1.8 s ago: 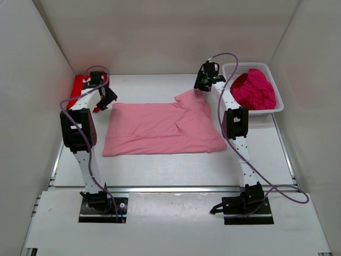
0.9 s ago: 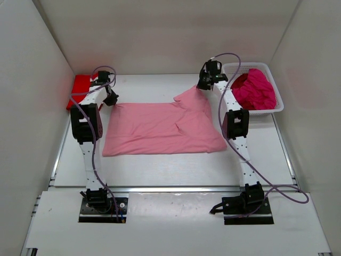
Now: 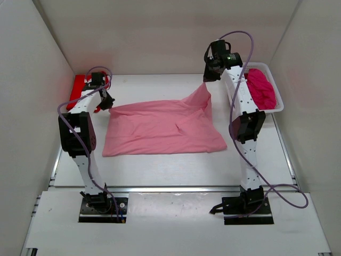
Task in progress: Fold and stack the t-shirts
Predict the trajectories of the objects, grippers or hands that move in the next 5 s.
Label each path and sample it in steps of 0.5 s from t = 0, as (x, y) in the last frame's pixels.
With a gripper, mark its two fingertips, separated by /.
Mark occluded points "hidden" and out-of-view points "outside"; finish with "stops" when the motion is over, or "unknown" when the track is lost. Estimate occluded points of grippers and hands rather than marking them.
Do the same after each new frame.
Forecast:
pink t-shirt: (167, 126) (165, 133) (165, 134) (165, 135) (165, 137) (165, 138) stops
robot's left gripper: (110, 107)/(110, 107) (110, 113)/(110, 113) (110, 114)/(110, 114) (108, 115)/(108, 115) (106, 126)/(106, 126) (104, 135)/(104, 135) (102, 135)/(113, 130) (118, 134)/(122, 132) (117, 138)/(123, 136) (118, 137)/(123, 135) (119, 136)/(124, 134)
robot's right gripper: (204, 81)/(206, 81) (210, 103)/(212, 103) (215, 113)/(217, 113) (212, 120)/(214, 120) (216, 141)/(218, 141) (222, 151)/(223, 151) (216, 139)/(217, 139) (196, 130)/(201, 130) (194, 134)/(198, 133) (191, 135)/(193, 135) (186, 138)/(191, 138)

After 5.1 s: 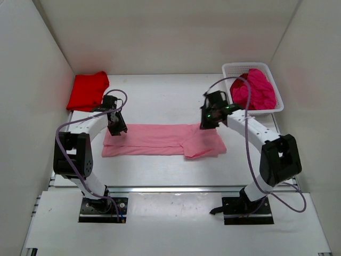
pink t-shirt: (167, 140) (168, 141) (168, 141) (172, 129) (173, 128) (171, 128) (167, 129) stops
robot's left gripper: (121, 134)/(126, 132) (122, 134)/(127, 132) (122, 134)/(127, 132) (119, 135)/(124, 133) (119, 139)/(126, 136) (120, 147)/(127, 144) (126, 161)/(136, 159) (140, 127)/(140, 127) (140, 116)/(145, 114) (134, 117)/(141, 114) (136, 116)/(143, 114)
robot's right gripper: (200, 128)/(202, 128) (210, 118)/(216, 119) (209, 122)/(211, 122) (210, 99)/(212, 100) (208, 106)/(214, 106) (200, 104)/(202, 105) (173, 93)/(180, 95) (197, 68)/(199, 68) (175, 150)/(182, 151) (141, 157)/(150, 159) (137, 160)/(138, 161)

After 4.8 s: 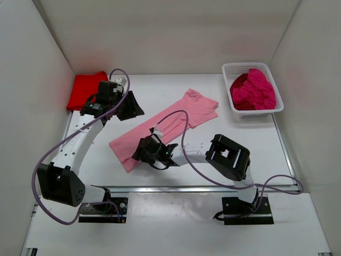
pink t-shirt: (165, 129) (170, 132) (175, 135) (176, 135) (175, 133) (173, 128) (172, 127) (172, 127) (172, 127) (176, 128) (179, 131)
robot's left gripper: (136, 115)/(143, 113) (137, 117)/(147, 114) (161, 113)/(172, 111) (168, 103)/(179, 102) (183, 103)/(183, 103) (156, 95)/(168, 91) (128, 129)/(136, 126) (135, 173)/(144, 169) (135, 173)/(146, 169) (139, 176)/(148, 172) (146, 178)/(154, 174)
robot's right gripper: (133, 156)/(141, 159) (156, 165)/(157, 166) (182, 168)/(188, 171) (192, 163)/(198, 167) (194, 162)/(200, 165) (199, 163)/(206, 167) (188, 167)/(197, 169) (177, 171)/(183, 173) (177, 170)/(181, 172) (190, 172)/(191, 172) (197, 179)/(198, 180)

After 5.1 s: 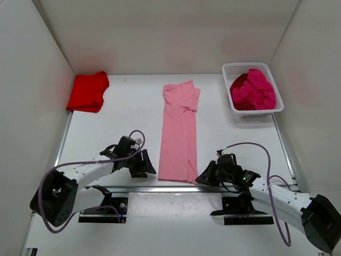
pink t-shirt: (180, 132) (180, 132) (180, 132) (180, 132) (179, 128) (181, 119) (181, 115) (181, 114) stops
robot's left gripper: (147, 176)/(155, 173) (152, 176)/(159, 173) (156, 175)/(161, 173) (159, 177)/(159, 176) (154, 173)/(154, 173) (162, 138)/(162, 138) (163, 117)/(163, 117) (158, 114)/(166, 111) (168, 124)/(169, 123) (164, 145)/(166, 144) (167, 135)/(169, 134)
robot's right gripper: (196, 180)/(197, 181) (196, 180)/(197, 180) (196, 179)/(197, 180) (196, 179)/(197, 180) (195, 176)/(196, 177) (201, 134)/(202, 135) (200, 118)/(201, 118) (197, 111)/(199, 112) (191, 108)/(192, 108) (178, 122)/(179, 122) (178, 111)/(179, 112)

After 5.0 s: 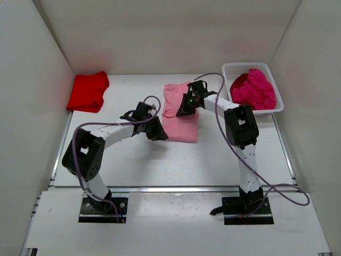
pink t-shirt: (181, 111) (181, 111) (180, 112) (180, 113) (179, 115) (178, 116) (178, 117) (178, 117) (178, 118) (177, 118) (177, 124)
robot's left gripper: (166, 139)/(168, 138) (171, 129)/(173, 128) (167, 135)/(169, 134) (166, 138)/(168, 137) (164, 140)/(167, 139) (161, 142)/(164, 141) (162, 142)/(165, 140) (163, 143)/(166, 142) (150, 143)/(159, 138) (158, 148)/(161, 147) (155, 152)/(155, 152)
robot's right gripper: (177, 114)/(178, 115) (180, 113)/(181, 113) (176, 122)/(177, 122) (178, 113)/(179, 113) (179, 110)/(181, 111) (169, 123)/(171, 123) (168, 122)/(170, 122) (179, 92)/(180, 92) (187, 141)/(194, 143) (187, 144)/(191, 146) (186, 153)/(188, 154)

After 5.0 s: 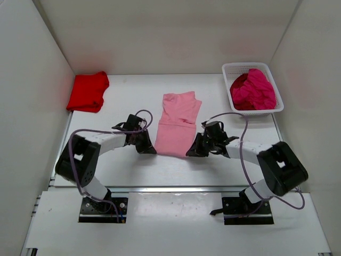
pink t-shirt: (177, 124) (177, 120) (182, 110) stops
robot's left gripper: (155, 152)/(155, 152) (161, 118)/(161, 118) (171, 93)/(171, 93) (162, 92)/(170, 87) (180, 101)/(182, 100) (171, 102)/(173, 100) (171, 105)/(172, 105) (168, 120)/(168, 120) (168, 121)/(168, 121) (168, 122)/(168, 122) (164, 121)/(168, 119)
robot's right gripper: (186, 153)/(188, 154) (189, 116)/(190, 117) (196, 94)/(197, 94) (194, 81)/(197, 83) (185, 95)/(186, 95) (194, 103)/(195, 103) (196, 98)/(197, 98) (213, 75)/(215, 75) (203, 111)/(204, 111) (188, 118)/(189, 118) (190, 120)/(192, 121)

